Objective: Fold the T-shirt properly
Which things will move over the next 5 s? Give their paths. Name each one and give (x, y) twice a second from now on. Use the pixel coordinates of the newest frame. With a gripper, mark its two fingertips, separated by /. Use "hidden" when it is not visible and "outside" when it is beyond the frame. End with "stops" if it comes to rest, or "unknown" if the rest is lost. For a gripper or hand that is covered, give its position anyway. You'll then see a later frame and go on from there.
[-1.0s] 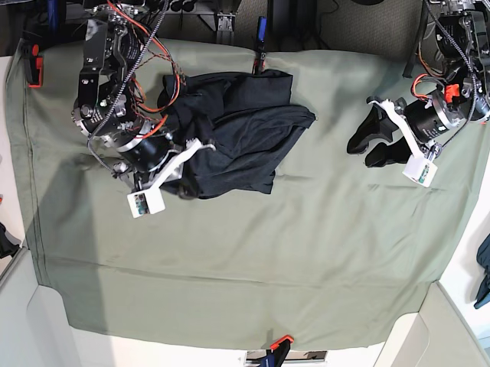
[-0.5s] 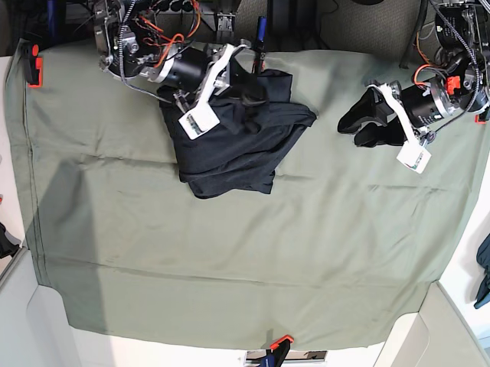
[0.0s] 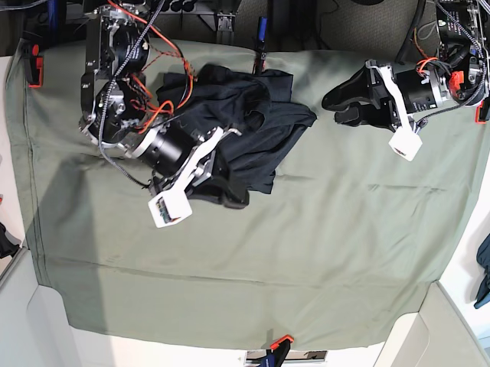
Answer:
dark navy T-shirt: (231, 129) (229, 128) (227, 126) (227, 125) (227, 125) (228, 124) (226, 127) (220, 137) (234, 144) (258, 141) (260, 131)
robot's left gripper: (337, 116)/(324, 102) (280, 160)/(263, 138) (246, 110)/(234, 84) (288, 97)/(274, 72) (270, 96)/(270, 95) (276, 72)/(275, 71) (286, 88)/(285, 88) (267, 141)/(267, 140) (290, 183)/(289, 182) (304, 190)/(303, 189) (325, 125)/(324, 125)
robot's right gripper: (238, 210)/(238, 210) (162, 217)/(162, 217) (159, 207)/(159, 207) (153, 211)/(153, 211) (153, 216)/(153, 216) (175, 236)/(175, 236) (209, 217)/(209, 217) (191, 212)/(191, 212) (197, 197)/(197, 197) (215, 148)/(215, 148) (190, 147)/(190, 147)

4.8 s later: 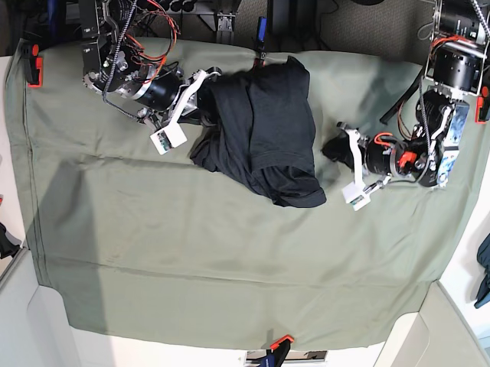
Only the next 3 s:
dark navy T-shirt: (262, 131) (256, 130) (259, 126) (245, 120) (238, 118) stops
robot's left gripper: (325, 144)/(324, 144) (331, 129)/(330, 128) (304, 128)/(304, 127) (304, 105)/(304, 104) (341, 120)/(341, 119) (379, 7)/(379, 7) outside
robot's right gripper: (215, 128)/(214, 128) (178, 184)/(178, 184) (251, 166)/(250, 166) (234, 136)/(234, 136) (155, 180)/(155, 180) (112, 57)/(112, 57) outside

